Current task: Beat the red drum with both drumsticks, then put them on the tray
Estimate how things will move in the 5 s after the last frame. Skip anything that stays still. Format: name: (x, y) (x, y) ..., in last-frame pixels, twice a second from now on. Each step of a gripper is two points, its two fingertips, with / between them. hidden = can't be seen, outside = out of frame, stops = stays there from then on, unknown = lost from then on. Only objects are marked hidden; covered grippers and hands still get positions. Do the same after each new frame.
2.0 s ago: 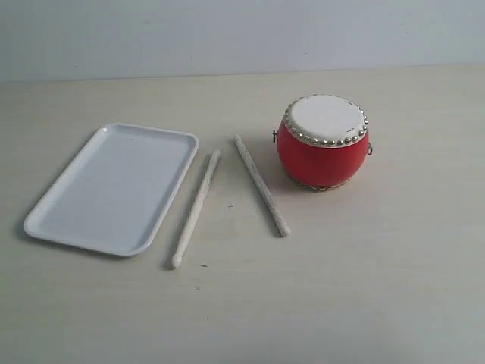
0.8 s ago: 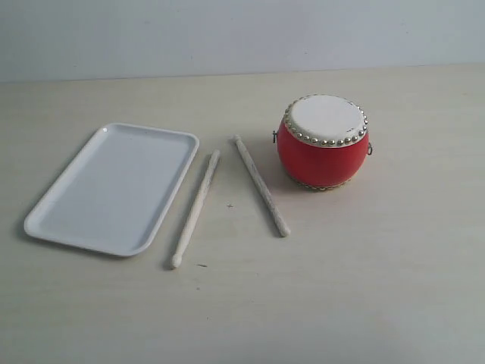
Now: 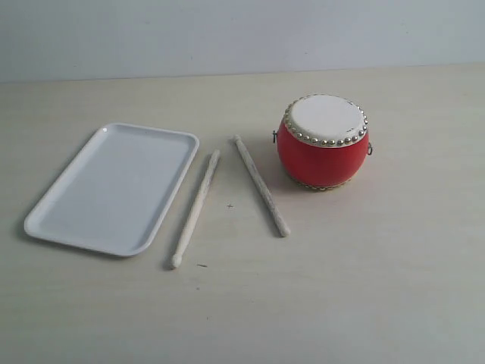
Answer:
robot's right gripper: outside outside outside outside outside (455, 145)/(455, 145) (375, 179)/(375, 179) (339, 217)/(340, 217) (322, 194)/(322, 194) (272, 175)/(272, 175) (220, 150)/(220, 150)

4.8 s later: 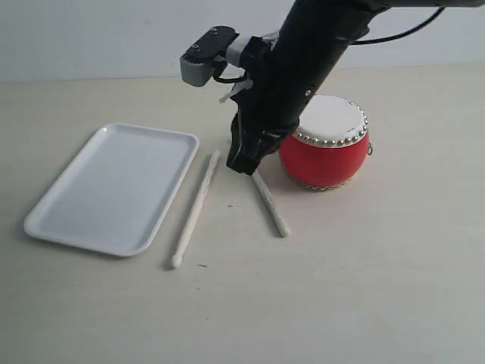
wooden drumstick: (196, 209) (196, 209) (196, 209) (196, 209) (198, 208) (200, 207) (202, 206) (197, 195) (190, 141) (213, 157) (209, 163)
wooden drumstick: (261, 186) (261, 186) (261, 186) (261, 186) (263, 186) (265, 186) (267, 186) (279, 184) stops
robot's right gripper: (235, 167)/(235, 167) (218, 159)/(217, 158) (213, 156)/(207, 143) (210, 204)/(191, 182) (220, 206)/(197, 188) (209, 218)/(187, 203) (204, 217)/(195, 210) (201, 212)/(192, 205) (187, 148)/(179, 138) (209, 129)/(210, 115) (177, 191)/(182, 178)

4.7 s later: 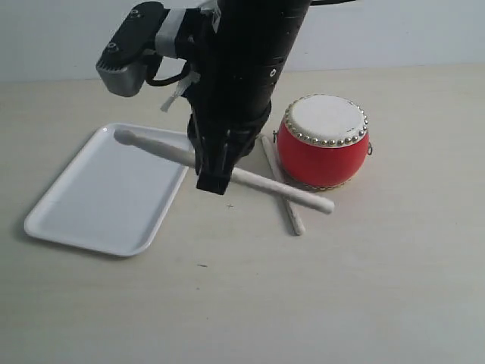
wooden drumstick: (225, 171) (198, 157) (171, 144) (160, 132) (159, 123) (159, 114) (112, 130) (79, 142) (63, 146) (63, 147) (64, 152)
robot's left gripper: outside outside outside outside (88, 109)/(88, 108) (94, 183)/(103, 164) (97, 182)/(105, 161) (97, 185)/(106, 167) (98, 190)/(101, 186) (98, 191)/(101, 186) (99, 195)/(101, 189)
robot's right gripper: (205, 174)/(208, 161) (139, 202)/(147, 191) (118, 144)/(129, 139) (152, 88)/(162, 88) (171, 69)/(180, 74) (149, 72)/(157, 81) (86, 101)/(99, 107) (60, 107)/(75, 115) (54, 105)/(69, 113) (51, 102)/(71, 114) (53, 62)/(110, 83)

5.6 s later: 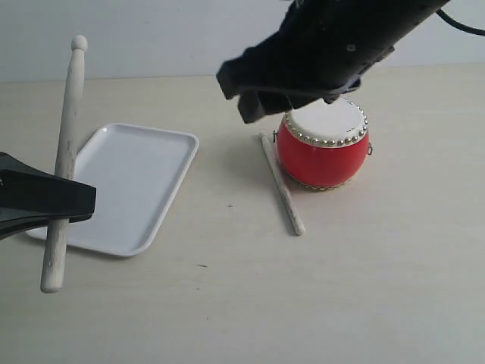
wooden drumstick: (65, 165) (64, 174) (64, 179) (63, 180) (63, 180) (63, 180) (63, 178) (63, 180) (62, 185) (65, 179) (108, 135)
wooden drumstick: (282, 184) (282, 184) (282, 184) (282, 184) (282, 184) (282, 184) (278, 184) (278, 158) (293, 93) (322, 57) (388, 120)
robot's left gripper: (97, 208)/(100, 203) (92, 216)/(97, 212) (91, 222)/(95, 219) (90, 223)/(95, 220) (90, 223)/(95, 220) (90, 223)/(95, 220) (89, 221)/(94, 218) (89, 221)/(94, 218) (89, 221)/(94, 217) (75, 240)/(81, 237) (133, 176)/(145, 180)
robot's right gripper: (240, 115)/(288, 102) (266, 200)/(310, 186) (276, 222)/(319, 210) (280, 238)/(319, 230) (274, 225)/(310, 217) (273, 225)/(306, 216) (281, 218)/(291, 215) (281, 212)/(292, 209) (283, 117)/(296, 116) (336, 111)/(351, 108) (428, 140)/(444, 133)

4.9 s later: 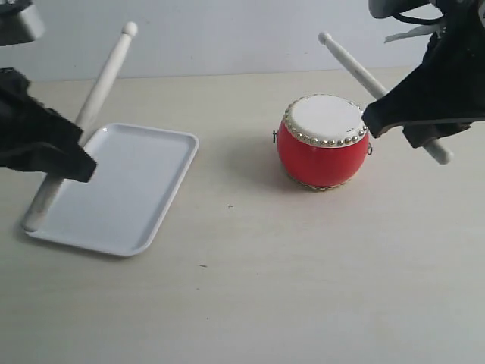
wooden drumstick: (80, 128) (220, 162) (233, 148) (247, 133) (257, 134) (251, 196) (263, 108) (268, 193) (290, 120) (294, 111) (297, 168)
wooden drumstick: (386, 99) (393, 203) (389, 192) (385, 180) (391, 152) (437, 57) (362, 193) (440, 55) (387, 159) (383, 130) (426, 57)
robot's left gripper: (84, 173)/(95, 176) (204, 195)/(215, 201) (228, 185)/(238, 191) (239, 164)/(249, 171) (237, 152)/(247, 158) (236, 234)/(245, 240) (246, 162)/(257, 169) (254, 233)/(263, 239) (278, 184)/(288, 189) (281, 142)/(291, 147) (287, 232)/(296, 237)
robot's right gripper: (411, 137)/(427, 131) (422, 240)/(435, 234) (426, 199)/(440, 194) (431, 184)/(446, 179) (400, 225)/(413, 221) (448, 123)/(465, 119) (379, 245)/(391, 241) (444, 131)/(461, 128) (405, 201)/(419, 198) (386, 223)/(399, 219) (444, 115)/(460, 112)

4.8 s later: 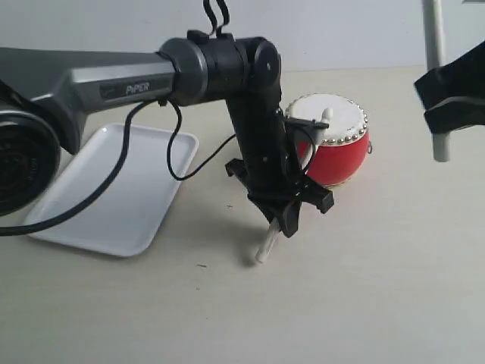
wooden drumstick: (294, 187) (298, 138) (290, 75) (287, 181) (298, 112) (279, 36) (69, 53) hidden hidden hidden hidden
wooden drumstick: (435, 49) (410, 77) (375, 136) (468, 55) (394, 143) (371, 190) (297, 85) (172, 95) (139, 102) (131, 88) (105, 137)
robot's left gripper: (284, 229)/(293, 233) (296, 172)/(307, 176) (289, 98)/(301, 102) (279, 225)/(289, 229) (292, 168)/(303, 171) (280, 87)/(293, 91) (78, 90)/(91, 92) outside outside outside outside
robot's right gripper: (429, 125)/(444, 122) (391, 168)/(405, 165) (370, 229)/(382, 225) (456, 131)/(473, 128) (401, 211)/(414, 208) (380, 257)/(392, 254) (291, 136)/(305, 138) (169, 161)/(183, 160) (141, 168)/(154, 167) (116, 150)/(130, 152) (68, 183)/(80, 191)

